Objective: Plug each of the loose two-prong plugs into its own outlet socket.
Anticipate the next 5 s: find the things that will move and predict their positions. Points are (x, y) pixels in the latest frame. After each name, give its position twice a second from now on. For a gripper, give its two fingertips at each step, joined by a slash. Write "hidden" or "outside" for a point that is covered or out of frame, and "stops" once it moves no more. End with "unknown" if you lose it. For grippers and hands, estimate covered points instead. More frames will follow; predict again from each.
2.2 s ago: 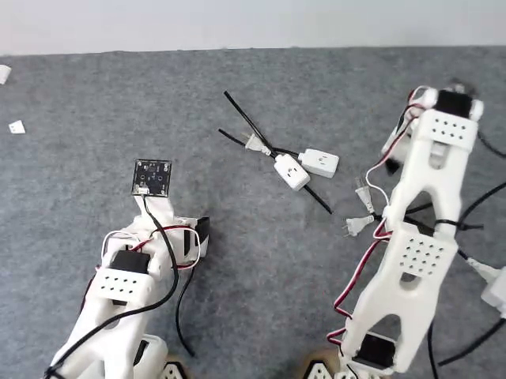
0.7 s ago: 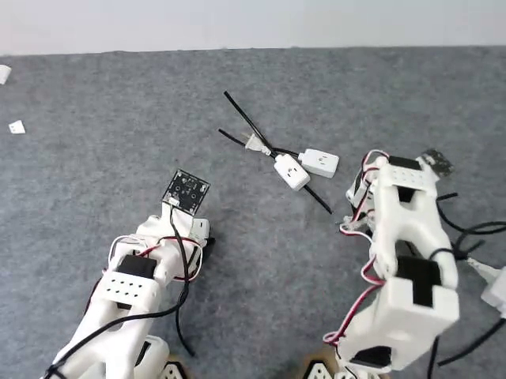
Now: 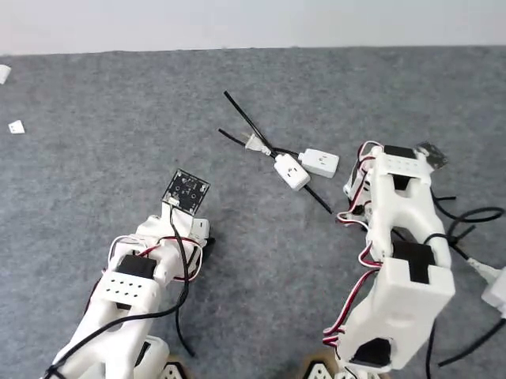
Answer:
white two-prong plug with black cord: hidden hidden (280, 234) (281, 236) (286, 237) (291, 238) (292, 242) (292, 246) (291, 248) (283, 235) (273, 219)
left gripper: (185, 235)/(213, 242) (185, 235)/(212, 240) (184, 235)/(211, 238) (155, 225)/(175, 227) stops
right gripper: (357, 208)/(368, 222) (315, 223)/(328, 227) (274, 238)/(289, 232) (273, 238)/(288, 231) (279, 238)/(294, 231) (283, 238)/(298, 231) (280, 238)/(299, 230) (279, 240)/(298, 231) (278, 241)/(295, 232) (272, 231)/(288, 222) (265, 218)/(281, 210)

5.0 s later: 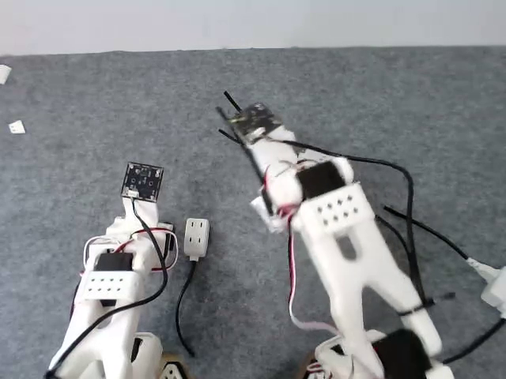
white two-prong plug with black cord: (273, 219) hidden hidden hidden hidden hidden hidden hidden (251, 217) (256, 212) (258, 213)
left gripper: (154, 227)/(173, 229) (153, 229)/(168, 234) (149, 225)/(165, 229) (144, 221)/(162, 224) (122, 213)/(141, 211) (97, 208)/(115, 201) (96, 208)/(113, 201) (117, 213)/(137, 209) (147, 229)/(170, 226) (177, 236)/(202, 237) (186, 238)/(215, 238)
right gripper: (265, 218)/(281, 210) (225, 242)/(240, 231) (224, 235)/(240, 226) (224, 229)/(240, 222) (221, 221)/(237, 216) (209, 215)/(227, 211) (207, 215)/(225, 211) (222, 217)/(239, 213) (240, 215)/(257, 212) (248, 210)/(265, 207) (249, 210)/(266, 207)

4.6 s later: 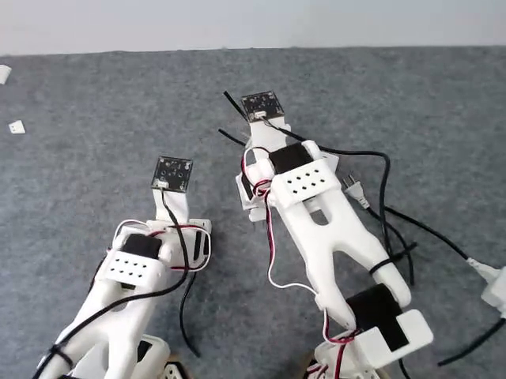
white outlet socket with curved black cord: (197, 239) (199, 239) (209, 236) (221, 225) stops
white two-prong plug with black cord: (257, 211) (258, 213) (270, 209) (275, 209) (268, 209) (263, 208) hidden hidden hidden hidden hidden
left gripper: (183, 237)/(208, 238) (187, 238)/(217, 238) (197, 235)/(225, 236) (209, 220)/(239, 220) (201, 221)/(231, 222) (177, 222)/(208, 220) (143, 220)/(177, 213) (137, 220)/(170, 212) stops
right gripper: (249, 208)/(266, 206) (249, 210)/(266, 208) (262, 206)/(279, 204) (266, 206)/(284, 204) (259, 206)/(276, 203) (246, 202)/(264, 199) (228, 196)/(245, 193) (218, 195)/(235, 192) stops

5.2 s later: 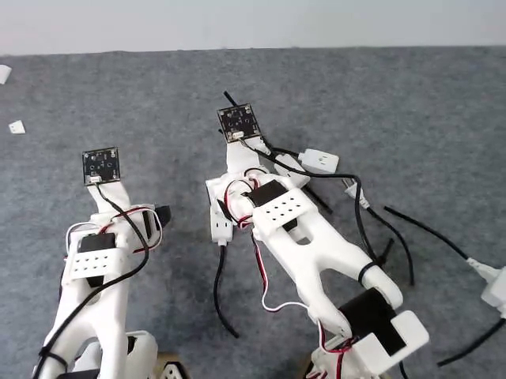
right gripper: (217, 195)/(235, 193) (218, 195)/(236, 193) (216, 193)/(233, 189) (218, 197)/(236, 193) (218, 201)/(235, 197) (217, 210)/(235, 206) (215, 212)/(232, 206) (213, 210)/(230, 203) (211, 208)/(229, 200) (209, 207)/(227, 199) (205, 211)/(223, 202)

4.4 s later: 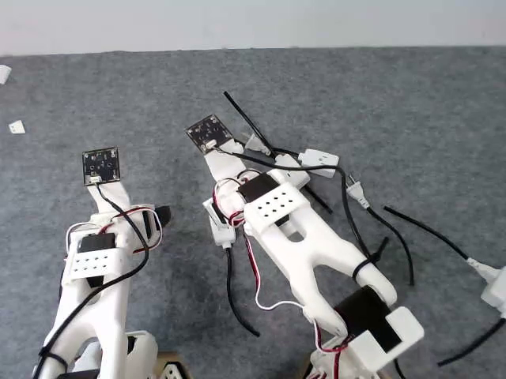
white outlet socket with curved black cord: (222, 227) (220, 227) (218, 227) (222, 227) (229, 226) hidden hidden hidden (459, 242) stops
left gripper: (137, 220)/(170, 212) (137, 220)/(170, 212) (137, 220)/(170, 212) (137, 220)/(170, 212) (138, 220)/(171, 213) (145, 222)/(178, 218) (152, 224)/(186, 222) (155, 222)/(185, 223) (152, 215)/(174, 217) (157, 197)/(177, 200) (198, 188)/(218, 194)
right gripper: (210, 206)/(228, 198) (206, 210)/(224, 201) (202, 215)/(220, 205) (207, 216)/(226, 206) (234, 217)/(253, 208) (318, 222)/(335, 222) (403, 226)/(417, 236) (433, 230)/(446, 243) (380, 231)/(398, 239) (365, 224)/(384, 229) (362, 218)/(381, 222)

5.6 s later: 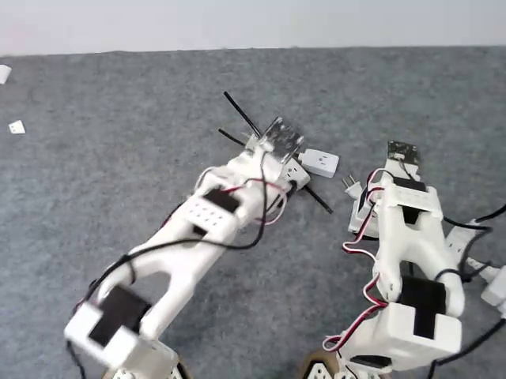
white outlet socket with straight black cord: (291, 171) (291, 171) (289, 171) (285, 172) (283, 185) (281, 199) (268, 215) (239, 235) (233, 239) stops
left gripper: (270, 177)/(294, 187) (274, 170)/(303, 171) (275, 172)/(302, 171) (273, 173)/(298, 173) (271, 186)/(295, 190) (269, 199)/(292, 206) (256, 217)/(281, 227) (226, 242)/(259, 254) (220, 247)/(249, 262) (221, 252)/(248, 269) (219, 246)/(244, 261)

